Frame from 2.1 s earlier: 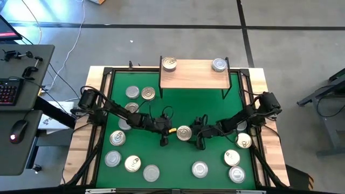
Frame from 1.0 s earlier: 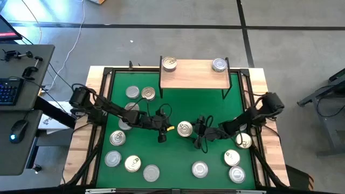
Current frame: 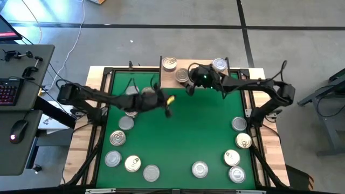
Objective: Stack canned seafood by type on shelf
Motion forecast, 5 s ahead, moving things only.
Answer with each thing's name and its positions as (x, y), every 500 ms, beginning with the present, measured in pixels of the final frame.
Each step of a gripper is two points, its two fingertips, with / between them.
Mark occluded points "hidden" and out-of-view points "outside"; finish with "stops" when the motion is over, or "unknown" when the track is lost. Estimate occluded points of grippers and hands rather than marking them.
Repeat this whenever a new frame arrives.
gold pull-tab can: (182, 75) (183, 74) (183, 73) (185, 73) (185, 74) (185, 74) (185, 74) (184, 70) (184, 67) (184, 65) (184, 64)
robot's left gripper: (178, 94)/(178, 94) (181, 77)/(181, 77) (180, 76)/(180, 76) (179, 75)/(179, 75) (176, 71)/(176, 71) (173, 76)/(173, 76) (174, 80)/(174, 80) (174, 81)/(174, 81) (173, 81)/(173, 81) (173, 80)/(173, 80) (168, 88)/(168, 88)
robot's right gripper: (181, 82)/(186, 73) (180, 82)/(187, 72) (183, 81)/(189, 70) (188, 81)/(195, 71) (191, 81)/(200, 71) (188, 92)/(192, 81) (185, 89)/(187, 82) (189, 76)/(193, 70) (186, 77)/(189, 71) (184, 74)/(189, 69) (188, 95)/(191, 88)

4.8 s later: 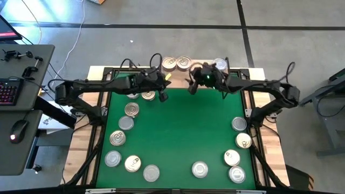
silver can: (200, 169) (200, 169) (200, 169) (198, 167) (191, 157) (187, 148) (187, 148) (186, 147) (185, 145) (186, 143) (186, 142)
robot's left gripper: (171, 82)/(171, 82) (165, 107)/(165, 107) (163, 128)/(163, 128) (169, 131)/(169, 131) (174, 132)/(174, 132) (174, 133)/(174, 133) (174, 134)/(174, 134) (175, 144)/(175, 144) (179, 147)/(179, 147) (177, 140)/(177, 140) (175, 139)/(175, 139)
robot's right gripper: (185, 79)/(189, 73) (194, 126)/(195, 117) (195, 159)/(195, 150) (199, 181)/(199, 170) (187, 160)/(188, 150) (192, 151)/(193, 141) (200, 149)/(202, 139) (193, 154)/(196, 141) (185, 153)/(187, 139) (185, 148)/(189, 137) (187, 150)/(191, 140)

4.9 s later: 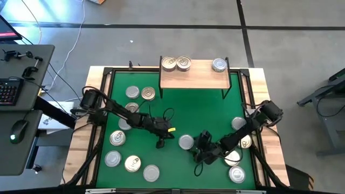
silver can: (186, 142) (184, 143) (182, 142) (187, 137) (192, 127) (197, 109) (202, 92) (204, 80) (203, 79) (202, 81) (201, 82)
robot's left gripper: (175, 139)/(175, 139) (174, 141)/(174, 141) (176, 140)/(176, 140) (173, 137)/(173, 137) (174, 135)/(174, 135) (188, 119)/(188, 119) (195, 87)/(195, 87) (201, 82)/(201, 82) (198, 78)/(198, 78) (199, 80)/(199, 80) (188, 64)/(188, 64)
robot's right gripper: (187, 150)/(191, 140) (185, 152)/(188, 138) (180, 147)/(184, 134) (184, 145)/(189, 134) (192, 124)/(199, 113) (200, 90)/(209, 82) (201, 86)/(210, 78) (201, 86)/(210, 77) (200, 85)/(208, 74) (202, 82)/(211, 71) (199, 85)/(206, 74)

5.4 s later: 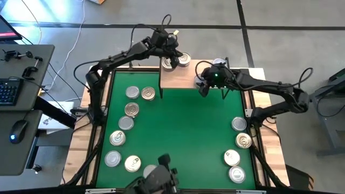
silver can: (201, 82) (203, 79) (205, 75) (206, 71) (205, 68) (205, 66) stops
gold pull-tab can: (232, 158) (232, 158) (232, 158) (232, 158) (232, 158) (232, 158) (232, 158) (232, 158) (232, 158) (228, 158) (215, 153)
robot's left gripper: (182, 54)/(182, 54) (182, 58)/(182, 58) (183, 64)/(183, 64) (185, 64)/(185, 64) (180, 64)/(180, 64) (172, 66)/(172, 66) (171, 67)/(171, 67) (172, 77)/(172, 77) (167, 113)/(167, 113) (161, 129)/(161, 129) (160, 134)/(160, 134)
robot's right gripper: (197, 83)/(201, 77) (199, 80)/(202, 76) (199, 80)/(203, 75) (201, 70)/(205, 66) (202, 67)/(206, 63) (201, 70)/(205, 66) (202, 65)/(207, 62) (205, 98)/(209, 92) (228, 141)/(232, 136) (229, 161)/(233, 156) (212, 152)/(215, 146)

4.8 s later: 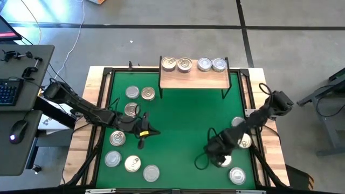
gold pull-tab can: (224, 159) (204, 145) (196, 138) (196, 138) (191, 135) (189, 133) (188, 132) (178, 88) (168, 78) stops
robot's left gripper: (161, 134)/(161, 134) (161, 133)/(161, 133) (161, 132)/(161, 132) (164, 132)/(164, 132) (174, 136)/(174, 136) (181, 132)/(181, 132) (168, 127)/(168, 127) (162, 95)/(162, 95) (166, 77)/(166, 77) stops
robot's right gripper: (220, 157)/(223, 152) (193, 142)/(197, 137) (205, 147)/(208, 140) (204, 148)/(206, 134) (192, 141)/(196, 128) (183, 142)/(187, 130) (184, 138)/(189, 126) (173, 94)/(180, 83) (165, 85)/(171, 75) (167, 86)/(173, 76) (172, 88)/(178, 78)

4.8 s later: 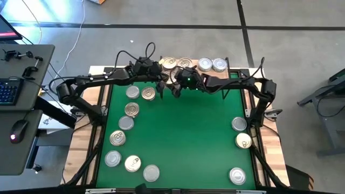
gold pull-tab can: (243, 141) (243, 141) (243, 141) (243, 141) (243, 141) hidden hidden hidden (198, 143) (196, 141) (193, 137)
robot's left gripper: (167, 77)/(167, 77) (165, 76)/(165, 76) (165, 73)/(165, 73) (165, 88)/(165, 88) (161, 118)/(161, 118) (159, 121)/(159, 121) (159, 122)/(159, 122) (160, 122)/(160, 122) (160, 127)/(160, 127) (167, 137)/(167, 137) (181, 138)/(181, 138)
robot's right gripper: (168, 87)/(174, 76) (177, 88)/(183, 77) (182, 100)/(188, 87) (191, 130)/(197, 116) (208, 157)/(214, 145) (237, 140)/(239, 137) (240, 140)/(240, 140) (199, 136)/(199, 136) (208, 145)/(212, 137) (200, 149)/(205, 136) (191, 145)/(195, 132)

